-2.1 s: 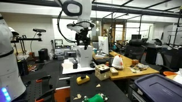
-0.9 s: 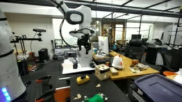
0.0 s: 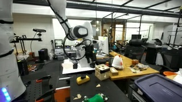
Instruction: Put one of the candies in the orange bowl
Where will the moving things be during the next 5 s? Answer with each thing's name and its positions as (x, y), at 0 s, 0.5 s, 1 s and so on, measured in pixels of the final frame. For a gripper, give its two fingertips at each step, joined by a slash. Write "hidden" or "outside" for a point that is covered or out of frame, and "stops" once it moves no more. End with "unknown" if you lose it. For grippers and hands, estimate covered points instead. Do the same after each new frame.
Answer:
gripper: (94, 65)/(89, 63) (97, 73)/(93, 71) (93, 83)/(91, 79) (87, 87)/(88, 82) (86, 91)/(89, 85) (82, 95)/(85, 87) (79, 97)/(83, 90) (80, 101)/(84, 93) (81, 100)/(85, 93) outside/(86, 96) outside/(85, 97)

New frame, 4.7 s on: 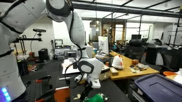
gripper: outside/(86, 96) outside/(85, 97) outside/(86, 97) outside/(87, 97) outside/(87, 99) outside outside (85, 97)/(85, 96) (86, 99)/(87, 95) (92, 99)/(92, 93) (92, 99)/(93, 94)

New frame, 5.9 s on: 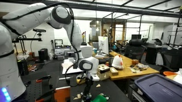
green wrapped candy: (87, 98) (87, 98) (87, 97) (87, 97) (87, 97) (88, 96) (93, 94) (99, 91) (106, 95) (111, 99) hidden
gripper: (85, 99)/(88, 94) (84, 98)/(89, 94) (83, 98)/(91, 96) (81, 97)/(90, 97) (83, 99)/(89, 99) (85, 99)/(89, 99) (90, 94)/(94, 94) (97, 92)/(101, 92) (104, 96)/(109, 95) outside outside

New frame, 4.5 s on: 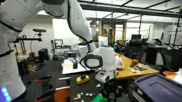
gripper: outside outside outside outside outside outside (113, 101)/(125, 99) (102, 89)/(110, 85) (98, 85)/(103, 81) (95, 80)/(97, 76) (93, 74)/(91, 71)

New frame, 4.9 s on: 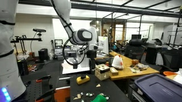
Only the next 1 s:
gripper: (93, 74)/(91, 72) (95, 70)/(89, 69) (89, 64)/(86, 63)

